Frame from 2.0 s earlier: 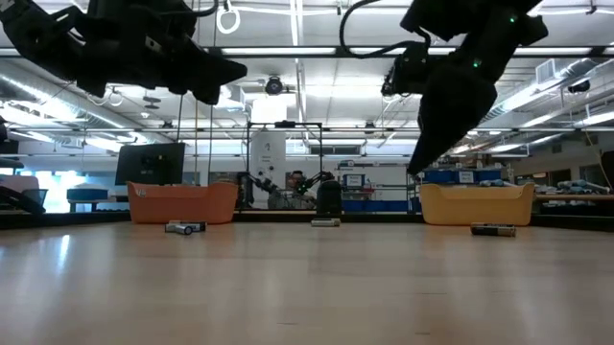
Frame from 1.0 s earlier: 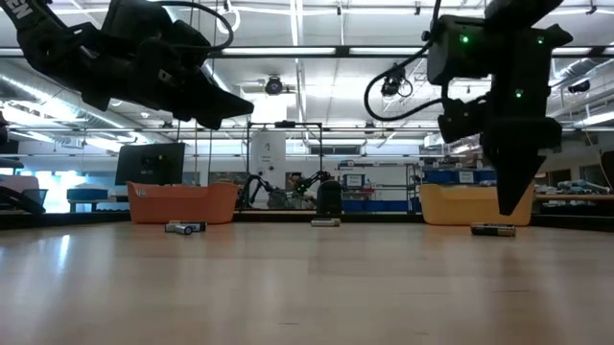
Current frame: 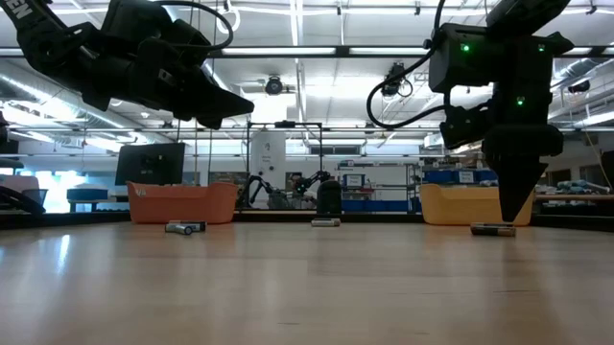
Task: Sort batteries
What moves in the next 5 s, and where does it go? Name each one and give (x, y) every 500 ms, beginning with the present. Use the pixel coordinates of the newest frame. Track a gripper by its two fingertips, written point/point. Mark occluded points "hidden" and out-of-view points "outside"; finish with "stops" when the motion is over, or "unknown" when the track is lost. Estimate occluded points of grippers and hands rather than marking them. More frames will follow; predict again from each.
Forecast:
black and copper battery: (493, 231) (493, 231) (493, 231) (494, 231) (491, 232) (492, 232) (491, 232) (484, 232) stops
black and copper battery: (492, 229) (492, 229) (493, 229) (497, 229) (501, 229) (503, 229) stops
black and copper battery: (491, 228) (491, 228) (492, 228) (493, 229) (494, 230) (497, 230) (491, 226) (461, 203) (433, 167) hidden hidden
robot's right gripper: (510, 220)/(509, 220) (501, 219)/(501, 218) (491, 218)/(491, 218) (497, 231)/(497, 230) (491, 233)/(491, 232) (500, 244)/(500, 243) (494, 237)/(494, 236) (455, 205)/(455, 205) (431, 164)/(433, 164) (453, 204)/(456, 204) (450, 213)/(455, 213)

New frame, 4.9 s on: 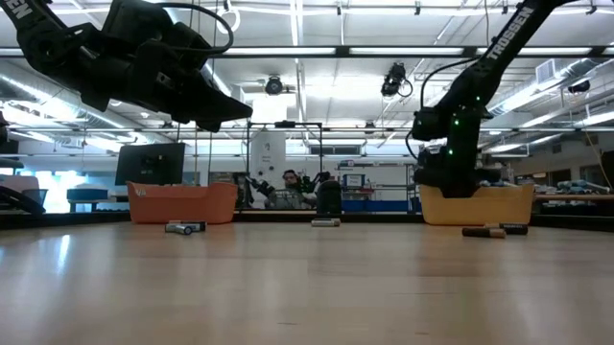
robot's left gripper: (250, 111)/(250, 111) (250, 111)/(250, 111) (251, 113)/(251, 112) (252, 113)/(252, 113) (252, 113)/(252, 113) (253, 124)/(253, 124) stops
robot's right gripper: (450, 216)/(453, 216) (445, 187)/(455, 186) (421, 143)/(422, 143) (353, 162)/(355, 163) (330, 191)/(332, 193) (328, 206)/(330, 206) (327, 215)/(329, 215) (330, 224)/(332, 223) (332, 216)/(333, 215) (325, 213)/(324, 211) (324, 222)/(323, 220)

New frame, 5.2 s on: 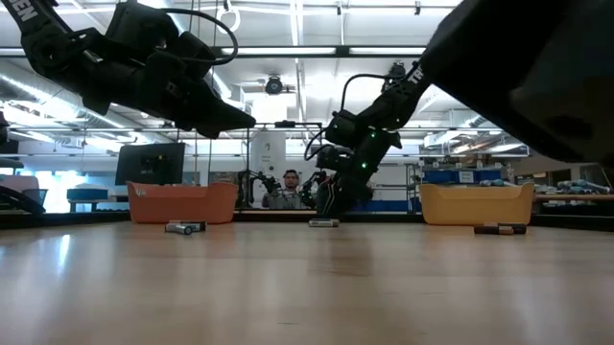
black and copper battery: hidden hidden (332, 221) (336, 222) (336, 222) (336, 222) (333, 222) (319, 221) (295, 220) stops
robot's right gripper: (323, 222)/(322, 219) (337, 225)/(337, 224) (345, 218)/(345, 218) (342, 210)/(342, 210) (347, 226)/(347, 224) (342, 226)/(342, 225) (349, 228)/(348, 227) (348, 204)/(348, 204) (336, 175)/(337, 175) (331, 201)/(332, 201) (324, 211)/(326, 211)

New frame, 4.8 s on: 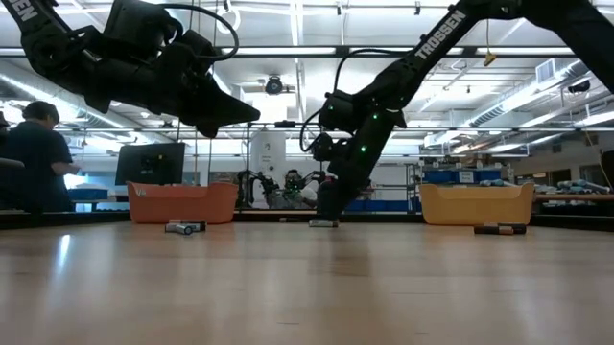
silver battery: (322, 223) (322, 223) (319, 224) (319, 224) (319, 224) (319, 224) (316, 224) (312, 224) stops
robot's right gripper: (328, 217)/(330, 217) (328, 211)/(330, 210) (328, 221)/(330, 220) (328, 220)/(331, 219) (333, 222)/(335, 221) (329, 220)/(331, 219) (330, 221)/(332, 220) (327, 219)/(328, 218) (323, 223)/(325, 221) (332, 226)/(333, 225) (340, 227)/(340, 227)

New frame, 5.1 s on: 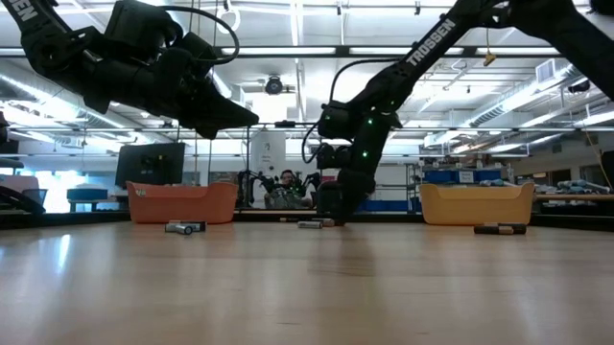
silver and black battery: (320, 222) (319, 222) (318, 222) (316, 222) (314, 222) (312, 222) (309, 222) stops
black and copper battery: (330, 222) (325, 223) (327, 223) (331, 222) (337, 220) (342, 218) (338, 202) (310, 200) (267, 210) (228, 220) (205, 230)
robot's left gripper: (257, 120)/(257, 119) (257, 120)/(257, 119) (257, 120)/(257, 119) (257, 120)/(257, 119) (257, 120)/(257, 119) (257, 120)/(257, 120) (257, 120)/(257, 120) (260, 115)/(260, 114) (266, 71)/(265, 59) (268, 45)/(263, 27) (265, 86)/(252, 69)
robot's right gripper: (342, 224)/(342, 224) (343, 213)/(343, 213) (333, 215)/(337, 214) (337, 226)/(341, 224) (346, 234)/(347, 234) (352, 225)/(353, 225) (345, 205)/(346, 205) (315, 151)/(315, 152) (290, 56)/(290, 57) (285, 40)/(285, 40) (312, 81)/(312, 81)

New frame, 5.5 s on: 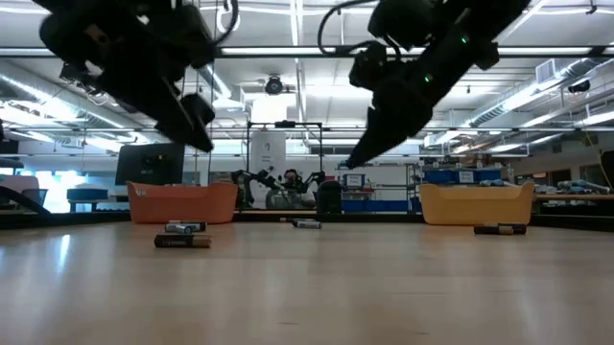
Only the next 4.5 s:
black and copper battery: (182, 241) (175, 243) (169, 246) (167, 246) (167, 246) (167, 246) (166, 246) (164, 247) stops
robot's left gripper: (209, 146)/(188, 127) (184, 224)/(158, 207) (187, 226)/(161, 209) (157, 230)/(131, 214) (183, 206)/(161, 197) (181, 229)/(154, 230) (169, 257)/(143, 261) (148, 263)/(137, 264) (158, 244)/(139, 242) (158, 248)/(141, 248)
robot's right gripper: (349, 166)/(349, 166) (345, 162)/(345, 162) (341, 158)/(341, 158) (339, 151)/(339, 151) (341, 147)/(341, 147) (344, 142)/(344, 142) stops

